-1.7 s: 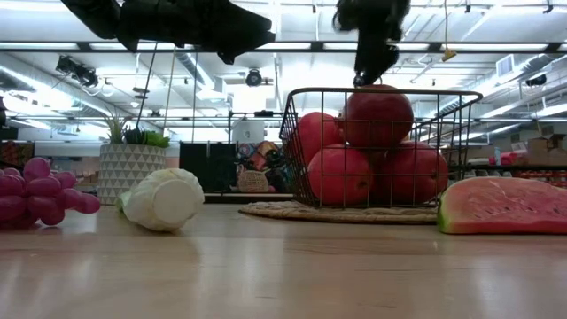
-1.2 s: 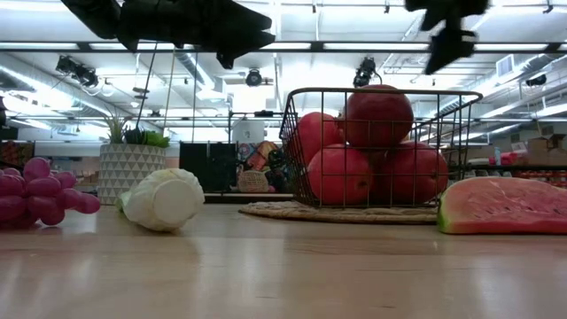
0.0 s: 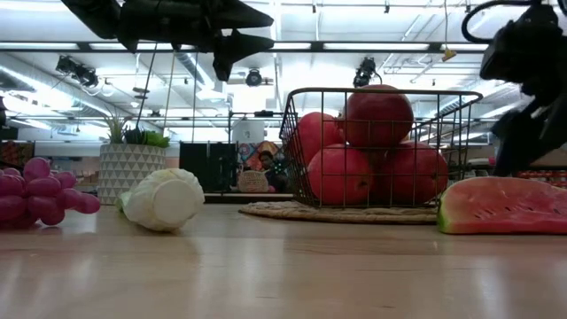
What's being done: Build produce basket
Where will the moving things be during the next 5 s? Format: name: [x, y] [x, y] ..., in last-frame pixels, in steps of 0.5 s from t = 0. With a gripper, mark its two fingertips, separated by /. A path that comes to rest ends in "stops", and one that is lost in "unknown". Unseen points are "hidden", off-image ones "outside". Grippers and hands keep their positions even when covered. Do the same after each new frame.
watermelon slice: [509, 206] [508, 207] [506, 207] [502, 208] [498, 211] [500, 206] [505, 190] [511, 174] [509, 122] [498, 16] [439, 4]
robot's right gripper: [544, 146]/[496, 175] outside/[509, 187] [558, 129]/[520, 188] [553, 139]/[512, 193] [565, 217]/[491, 226] outside/[489, 242] outside/[487, 241] outside/[496, 230] outside/[520, 171] outside/[516, 71] outside/[446, 38]

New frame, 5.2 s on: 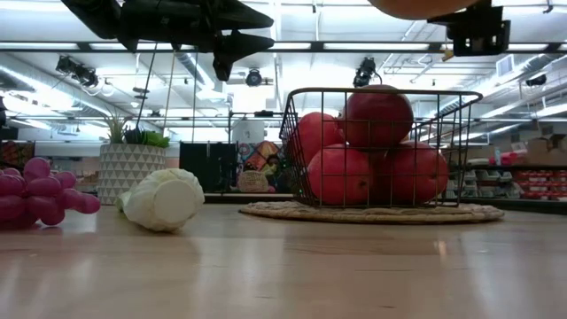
watermelon slice: [423, 1] [415, 3] [421, 26] [405, 57] [385, 68] [363, 58] [362, 43] [368, 24] [371, 18] [372, 21] [373, 23]
robot's right gripper: outside/[433, 19] outside/[415, 28] [412, 12]/[411, 58] [397, 64]/[397, 79] [378, 80]/[378, 78] [361, 80]/[355, 66] [363, 62]/[353, 38] [369, 44]/[357, 13] [372, 39]/[359, 7] [375, 45]/[358, 16] [375, 45]/[357, 17]

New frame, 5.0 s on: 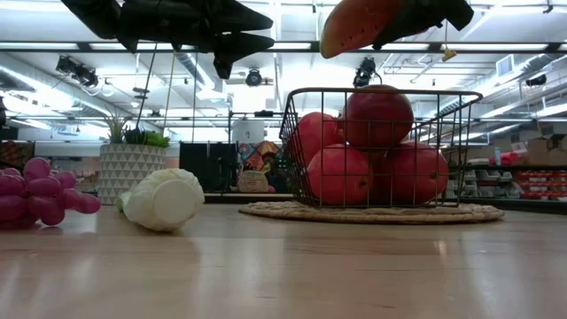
watermelon slice: [373, 23] [377, 43] [378, 41] [374, 30] [353, 9] [333, 1] [321, 1] [331, 1] [353, 3] [376, 5] [413, 14]
robot's right gripper: [375, 45]/[357, 17] [381, 64]/[362, 44] [376, 73]/[369, 62] [370, 29]/[387, 54] outside/[365, 31] outside/[354, 1] outside outside outside/[333, 5] outside [422, 11]/[391, 44]

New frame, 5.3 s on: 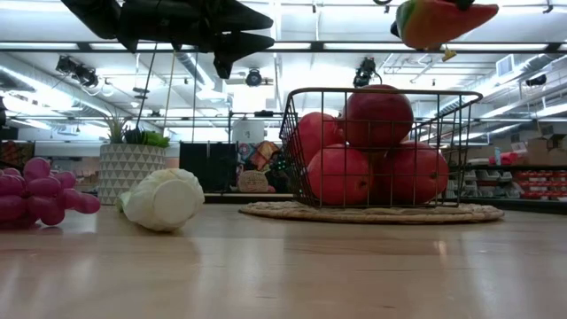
watermelon slice: [441, 21] [418, 13] [409, 21] [400, 29] [392, 41] [388, 68] [391, 83] [399, 91] [406, 99] [408, 114] [408, 122]
robot's left gripper: [275, 42]/[273, 24] [275, 42]/[273, 27] [273, 50]/[271, 36] [272, 53]/[270, 38] [273, 50]/[271, 35] [273, 50]/[271, 36] [273, 52]/[270, 37] [273, 51]/[270, 37] [273, 52]/[270, 37] [272, 53]/[270, 38] [261, 81]/[257, 68]
robot's right gripper: [463, 9]/[422, 48] [429, 6]/[402, 46] [343, 9]/[331, 42] outside/[347, 21] [394, 29]/[377, 57] [377, 75]/[370, 97] [380, 81]/[371, 102] [383, 76]/[371, 100] [383, 77]/[371, 101] [380, 78]/[372, 89] [389, 32]/[381, 54]

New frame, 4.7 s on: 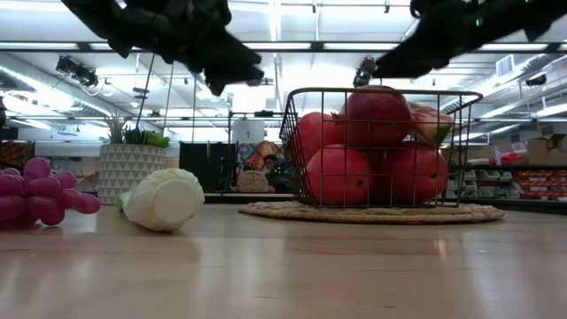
celery bunch: [159, 200] [159, 200] [160, 200] [161, 200] [175, 147] [192, 81] [222, 43] [246, 34] [263, 22] [292, 3] [291, 6]
robot's left gripper: [265, 73]/[262, 59] [243, 96]/[238, 84] [188, 126]/[165, 118] [170, 183]/[133, 194] [158, 190]/[150, 192] [189, 90]/[186, 91] outside outside outside outside outside
robot's right gripper: [376, 68]/[372, 78] [406, 20]/[393, 45] [429, 6]/[409, 39] outside/[410, 31] outside/[410, 29] outside/[419, 7] outside/[411, 14] [403, 6]/[397, 36] [402, 9]/[396, 37] [402, 6]/[397, 37] [405, 4]/[395, 38]

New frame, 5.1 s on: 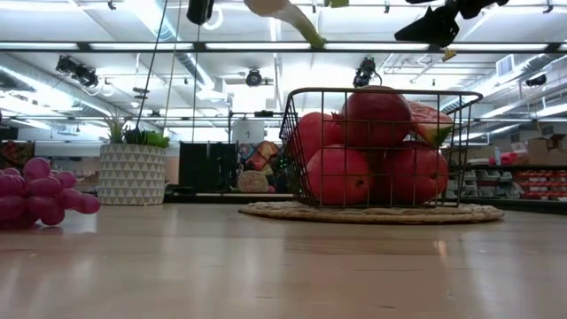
celery bunch: [291, 7] [296, 16] [306, 19] [313, 57] [317, 106] [337, 107] [347, 108] [349, 110] [353, 114] stops
robot's left gripper: outside outside outside [309, 53]/[309, 55] [324, 97]/[325, 98] [343, 109]/[344, 111] [357, 111]/[355, 117] [360, 89]/[358, 99] [339, 67]/[335, 73] [315, 37]/[314, 42] [262, 41]/[261, 45]
robot's right gripper: [405, 3]/[395, 38] [406, 1]/[396, 36] outside/[404, 23] outside/[406, 22] outside/[406, 19] outside/[404, 15] outside/[406, 7] outside/[406, 7] outside/[407, 4] [378, 39]/[377, 57] [359, 59]/[364, 68]

